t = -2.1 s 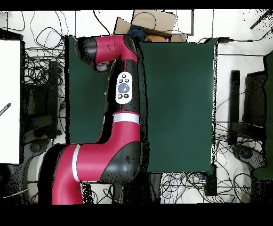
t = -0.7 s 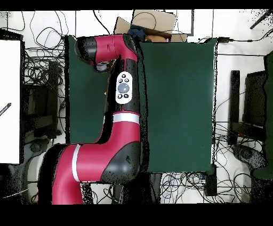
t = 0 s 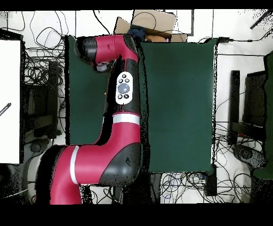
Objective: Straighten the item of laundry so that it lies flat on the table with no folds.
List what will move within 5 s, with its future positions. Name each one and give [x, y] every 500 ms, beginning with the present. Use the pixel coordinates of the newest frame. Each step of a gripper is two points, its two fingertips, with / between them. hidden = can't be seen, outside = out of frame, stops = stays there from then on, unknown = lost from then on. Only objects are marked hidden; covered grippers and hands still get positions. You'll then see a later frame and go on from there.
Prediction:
gripper: [114, 66]/[114, 66] [115, 67]/[115, 67] [115, 61]/[115, 61] [115, 60]/[115, 60] [113, 65]/[113, 65] [113, 70]/[113, 70] [114, 70]/[114, 70] [111, 72]/[119, 69] [111, 72]/[119, 69] [111, 72]/[119, 69] [112, 75]/[120, 72]

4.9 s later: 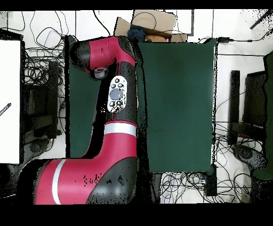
gripper: [112, 74]/[120, 72] [110, 76]/[118, 73] [110, 77]/[117, 74] [110, 80]/[117, 77] [111, 83]/[118, 80] [113, 82]/[120, 79] [115, 79]/[121, 76] [114, 75]/[121, 72] [114, 73]/[121, 70] [115, 72]/[122, 69] [114, 68]/[122, 64]

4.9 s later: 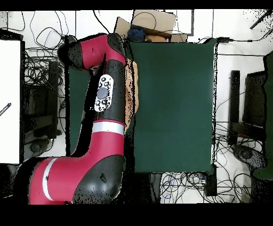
gripper: [115, 69]/[122, 66] [114, 65]/[122, 62] [115, 64]/[122, 61] [115, 63]/[122, 59] [114, 60]/[122, 57] [116, 59]/[123, 56] [120, 59]/[127, 55] [120, 59]/[127, 55] [121, 61]/[128, 58] [121, 62]/[128, 59] [122, 64]/[128, 60]

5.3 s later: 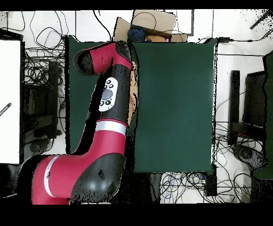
gripper: [122, 65]/[129, 62] [122, 65]/[129, 62] [121, 65]/[128, 61] [118, 67]/[125, 64] [110, 68]/[117, 65] [109, 70]/[116, 66] [113, 74]/[120, 71] stops

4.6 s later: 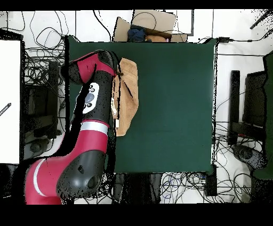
gripper: [114, 77]/[120, 74] [113, 75]/[119, 72] [114, 74]/[120, 71] [115, 74]/[121, 71] [115, 74]/[121, 71] [115, 74]/[121, 71] [115, 74]/[121, 70] [115, 73]/[121, 70] [115, 73]/[121, 70] [116, 72]/[123, 69] [119, 70]/[125, 67]

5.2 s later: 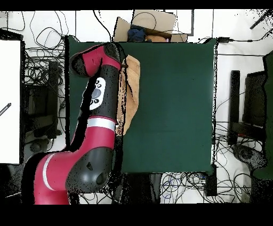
gripper: [119, 68]/[125, 65] [117, 64]/[124, 61] [116, 64]/[123, 61] [116, 66]/[122, 62] [115, 65]/[121, 62] [116, 65]/[121, 61] [116, 64]/[121, 60] [117, 66]/[122, 62] [117, 66]/[123, 62] stops

